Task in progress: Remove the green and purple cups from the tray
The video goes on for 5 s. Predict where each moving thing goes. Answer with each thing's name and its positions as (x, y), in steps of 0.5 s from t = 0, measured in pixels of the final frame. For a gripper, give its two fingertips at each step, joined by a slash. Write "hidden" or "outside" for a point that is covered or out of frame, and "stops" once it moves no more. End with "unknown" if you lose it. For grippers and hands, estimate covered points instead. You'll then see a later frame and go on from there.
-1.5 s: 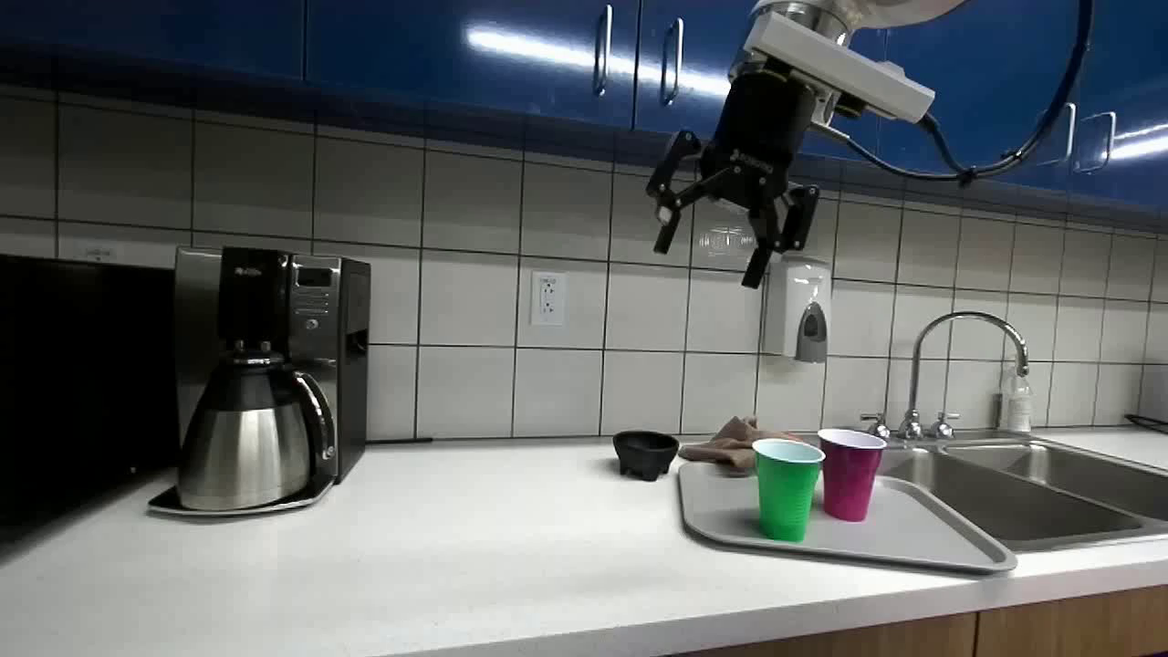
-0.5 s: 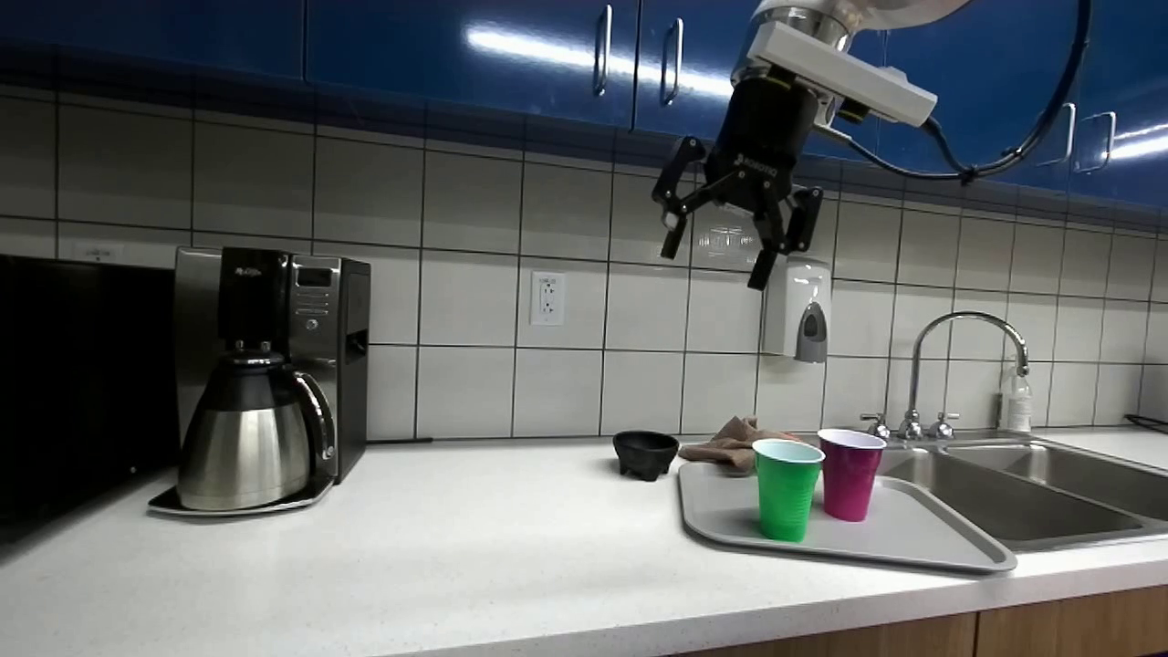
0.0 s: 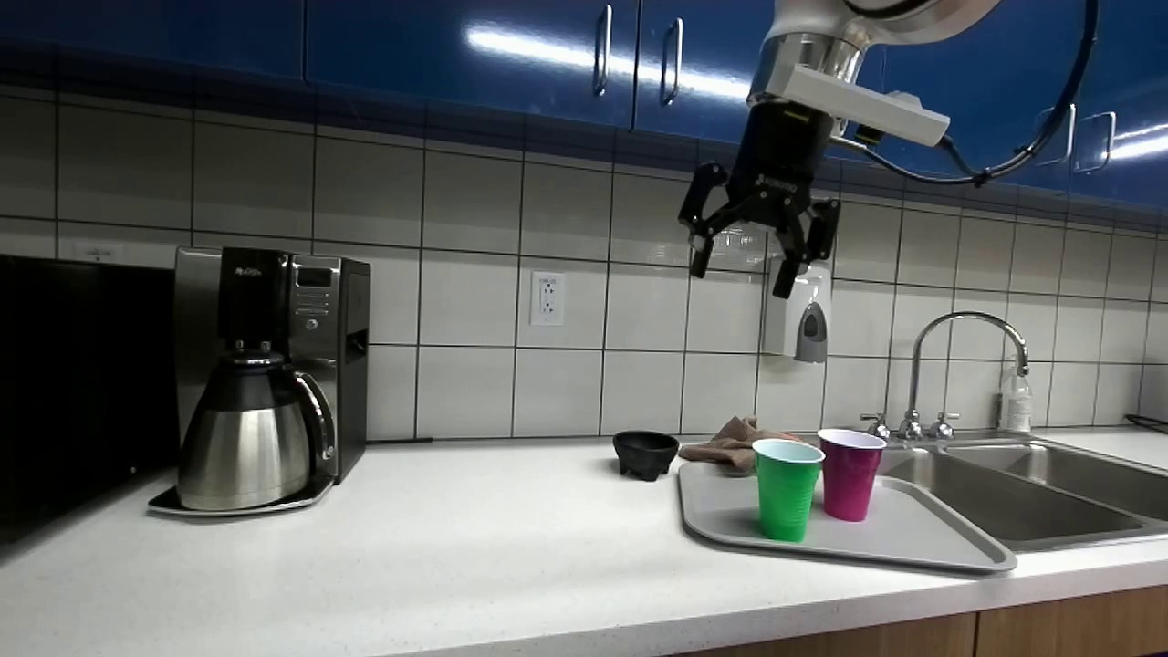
gripper: (775, 295)/(701, 278) (793, 304)/(721, 288) (821, 321)/(752, 307) (823, 343)/(757, 331) (819, 373)/(755, 365) (820, 393)/(759, 389) (814, 404)/(754, 402) (814, 405)/(754, 403) (808, 409)/(750, 408) (800, 428)/(743, 430) (792, 445)/(736, 449)

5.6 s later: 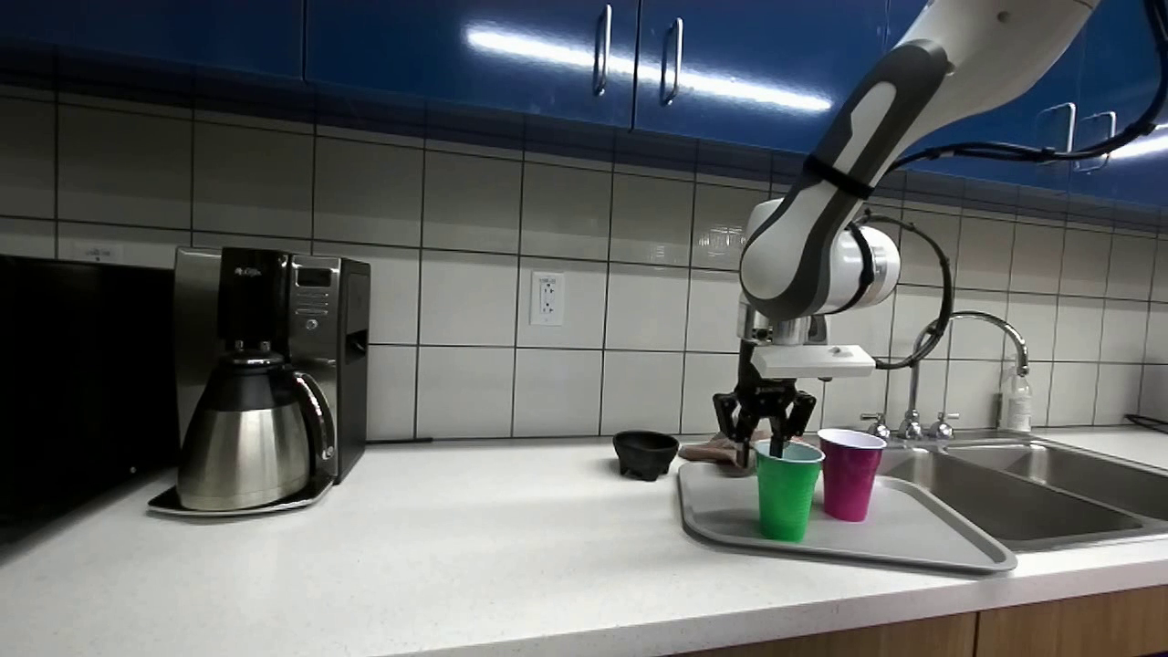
green plastic cup: (788, 487) (791, 488) (783, 480) (762, 462) (726, 457) (684, 464) (645, 471) (625, 476) stops
gripper: (773, 462)/(743, 465) (764, 466)/(761, 466) (760, 459)/(757, 459) (737, 440)/(735, 440) (700, 435)/(698, 435) (658, 443)/(656, 444) (616, 451)/(613, 452) (602, 455)/(597, 456) (623, 447)/(586, 454) (629, 426)/(574, 435) (628, 388)/(572, 394)

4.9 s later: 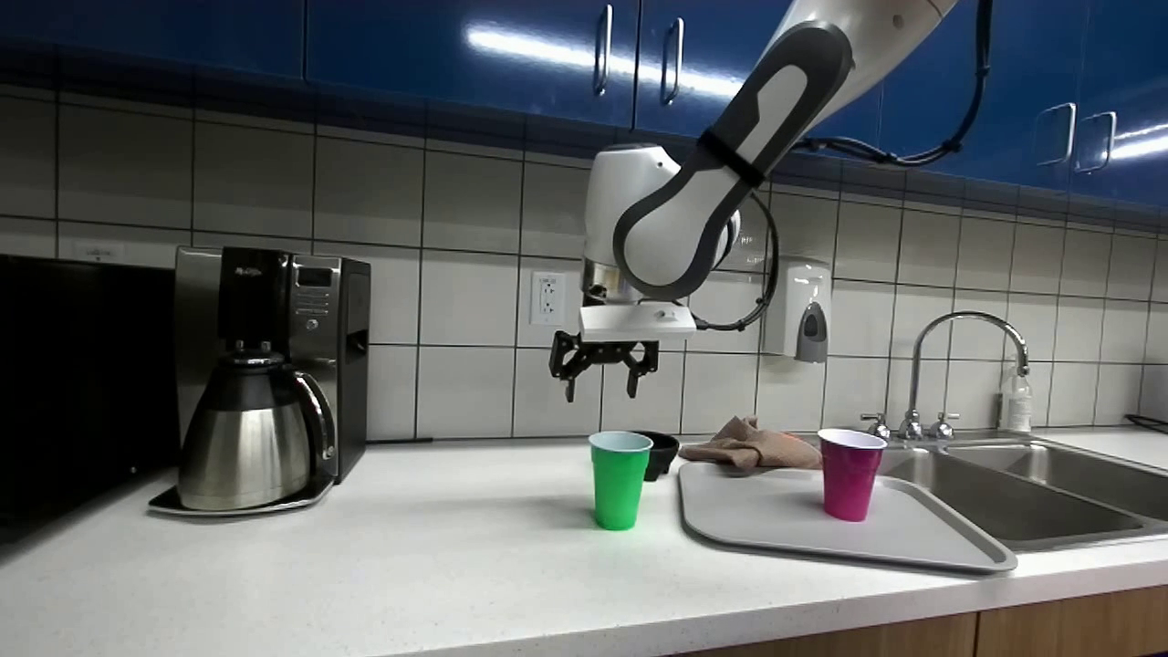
gripper: (627, 393)/(571, 399) (651, 371)/(596, 377) (701, 373)/(647, 379) (748, 373)/(694, 380) (787, 377)/(731, 384) (823, 391)/(765, 397) (846, 404)/(787, 410) (856, 421)/(796, 427) (865, 440)/(805, 446) (866, 459)/(804, 461) (860, 460)/(808, 460)

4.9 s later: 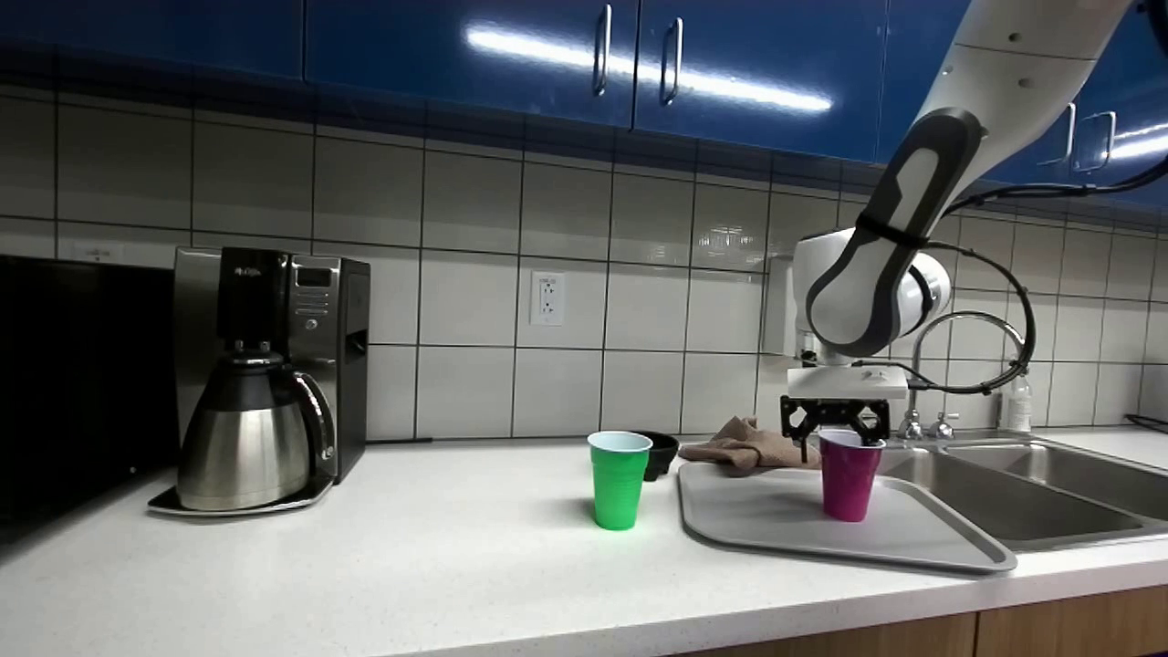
purple plastic cup: (850, 473) (854, 474) (859, 474) (849, 464) (820, 448) (788, 442) (760, 447) (748, 447) stops
gripper: (862, 460)/(806, 460) (844, 462)/(823, 462) (833, 463)/(832, 463) (824, 457)/(823, 456) (795, 435)/(794, 435) (760, 430)/(759, 430) (731, 434)/(729, 434) (714, 442)/(712, 442) (718, 434)/(717, 434) (726, 422)/(725, 422) (726, 432)/(725, 432)

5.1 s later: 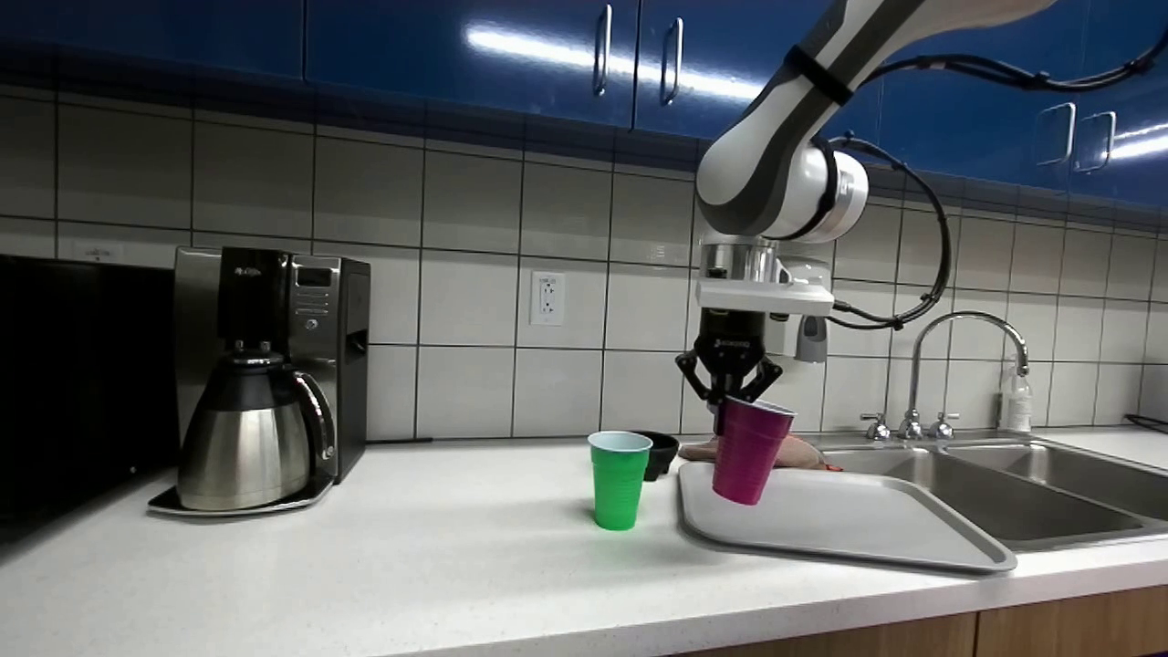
purple plastic cup: (750, 449) (727, 455) (713, 469) (700, 487) (689, 502) (681, 512) (673, 517) stops
gripper: (722, 434)/(721, 433) (699, 438)/(698, 438) (685, 450)/(684, 450) (670, 470)/(668, 470) (659, 490)/(657, 490) (653, 496)/(652, 496) (664, 495)/(632, 499) (673, 465)/(608, 471) (684, 450)/(621, 453) (686, 437)/(623, 438) (685, 434)/(623, 435)

